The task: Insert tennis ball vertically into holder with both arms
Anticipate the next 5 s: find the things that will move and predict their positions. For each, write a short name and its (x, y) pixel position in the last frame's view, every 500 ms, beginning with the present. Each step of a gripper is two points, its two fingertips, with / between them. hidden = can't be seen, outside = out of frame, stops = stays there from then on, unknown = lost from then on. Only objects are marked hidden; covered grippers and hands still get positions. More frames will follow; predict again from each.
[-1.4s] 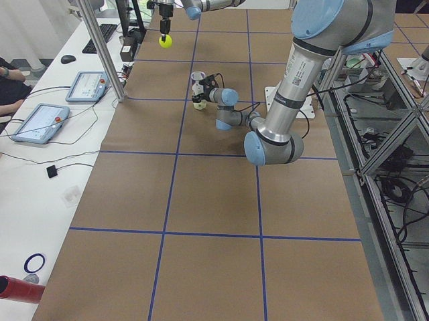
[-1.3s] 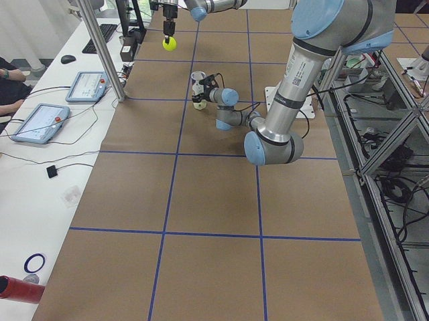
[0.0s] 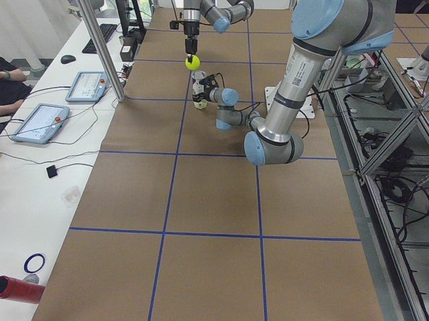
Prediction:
yellow tennis ball: (192, 63) (194, 68) (196, 74) (197, 76) (197, 76) (197, 79) (198, 87) (199, 90) (199, 91) stops
robot's left gripper: (194, 96)/(204, 90) (194, 96)/(204, 90) (194, 96)/(204, 90) (194, 96)/(204, 90) (194, 96)/(204, 90) (194, 96)/(204, 90) (194, 96)/(205, 90) (193, 98)/(205, 91) (194, 98)/(206, 91) (195, 99)/(207, 92) (199, 103)/(211, 96)
robot's right gripper: (190, 64)/(193, 63) (192, 67)/(195, 65) (192, 66)/(196, 64) (194, 62)/(197, 61) (196, 65)/(197, 65) (199, 76)/(199, 76) (197, 74)/(197, 74) (194, 68)/(197, 67) (189, 62)/(193, 60) (187, 57)/(191, 56) (183, 47)/(188, 46)

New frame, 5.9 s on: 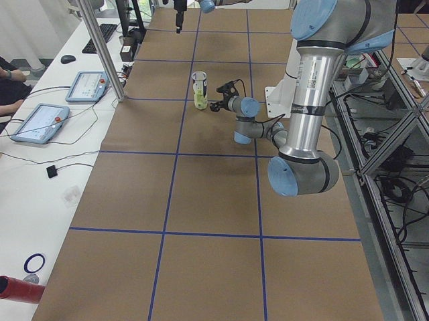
robot's left gripper: (211, 104)/(224, 97) (195, 112)/(208, 103) (182, 133)/(194, 120) (159, 163)/(169, 148) (154, 189)/(165, 171) (168, 221)/(177, 199) (175, 228)/(182, 205) (181, 220)/(186, 197) (189, 225)/(193, 201) stops
robot's right gripper: (179, 35)/(181, 32) (186, 30)/(186, 26) (193, 27)/(193, 22) (196, 26)/(196, 21) (199, 24)/(198, 18) (206, 16)/(206, 11) (208, 11)/(209, 7) (209, 7)/(211, 3) (213, 4)/(215, 0) stops

